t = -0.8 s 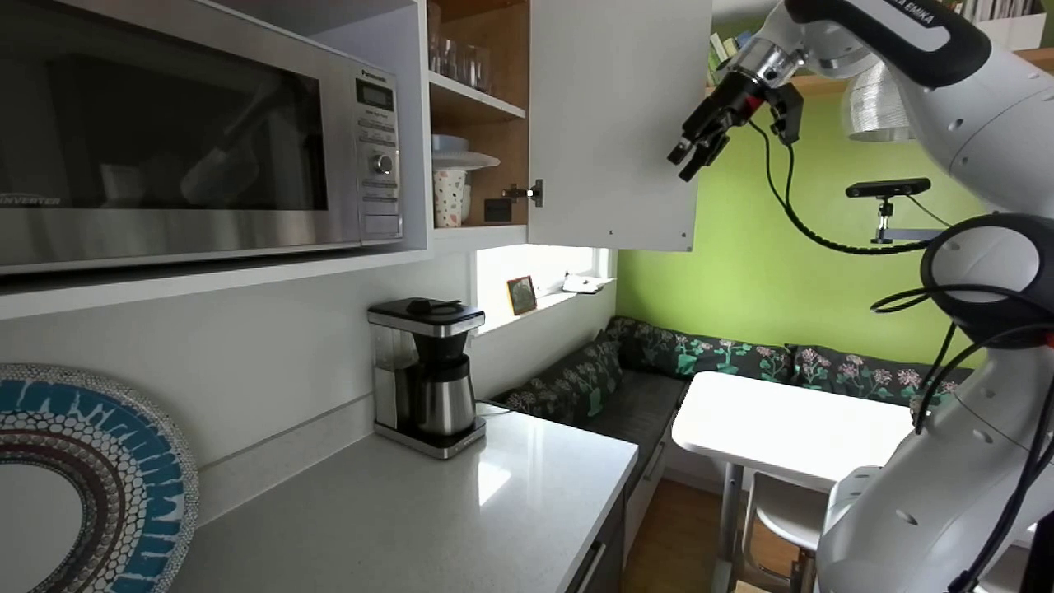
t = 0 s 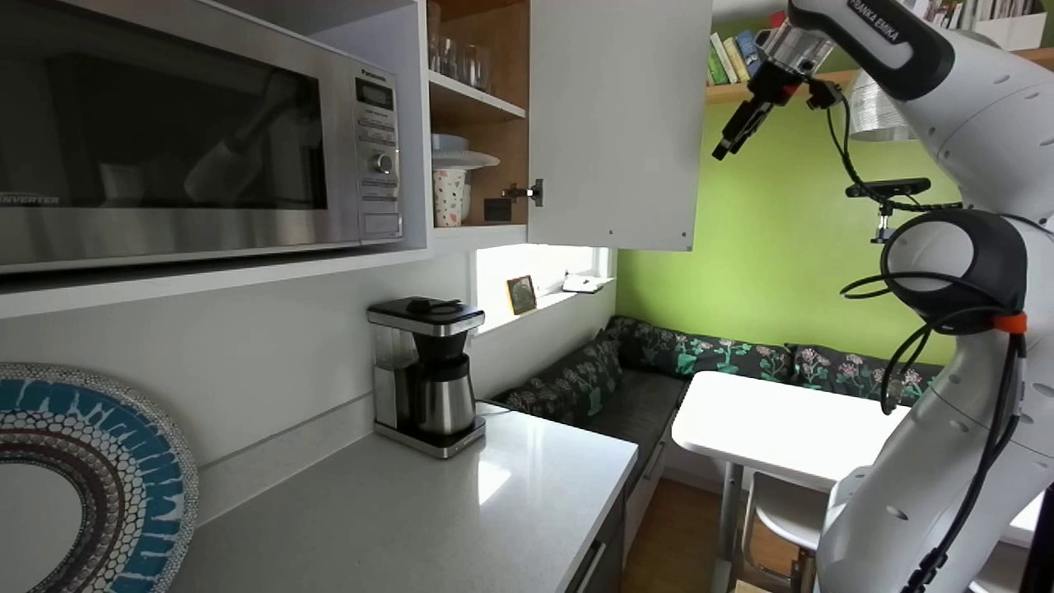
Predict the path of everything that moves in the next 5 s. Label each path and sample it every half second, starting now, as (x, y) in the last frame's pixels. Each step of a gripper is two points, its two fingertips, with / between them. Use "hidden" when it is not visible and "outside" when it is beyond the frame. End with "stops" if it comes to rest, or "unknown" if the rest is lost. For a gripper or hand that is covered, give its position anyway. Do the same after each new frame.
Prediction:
white cabinet door: (618, 120) (618, 120) (618, 120) (618, 120) (618, 120) (617, 120) (614, 121) (605, 122) (587, 123) (568, 124) (551, 125)
gripper: (729, 154)/(716, 160) (722, 157)/(709, 160) (730, 163)/(716, 166) (720, 166)/(707, 166) (704, 165)/(692, 162) (688, 168)/(678, 163) (676, 163)/(667, 151) (661, 159)/(654, 137) (625, 152)/(620, 123) (599, 144)/(594, 110) (573, 141)/(566, 103)

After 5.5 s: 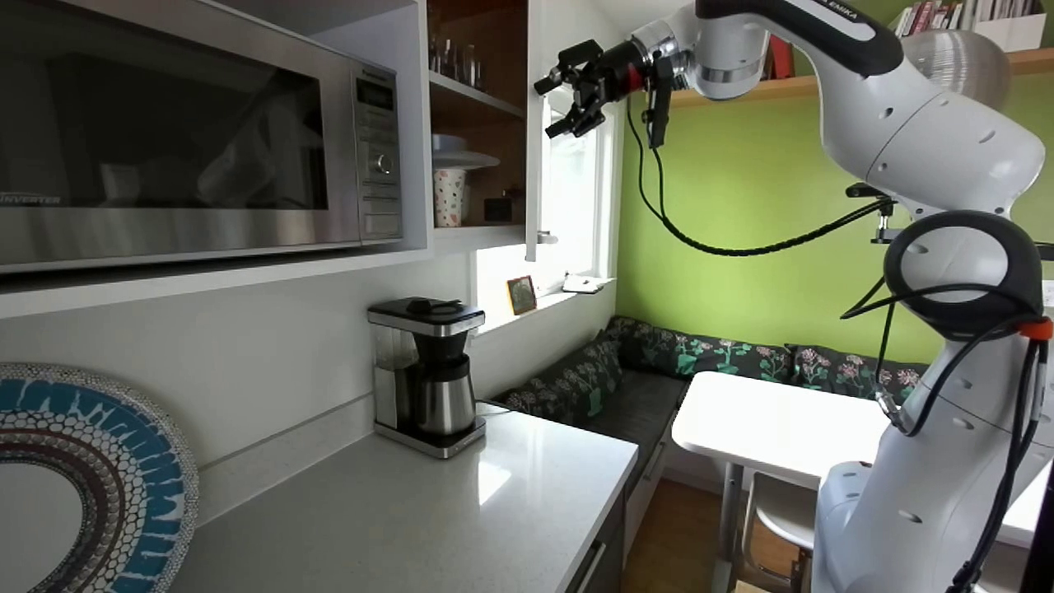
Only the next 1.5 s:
white cabinet door: (534, 127) (516, 125) (498, 123) (486, 122)
gripper: (545, 136)/(536, 96) (532, 148)/(521, 109) (551, 142)/(540, 112) (583, 138)/(571, 116)

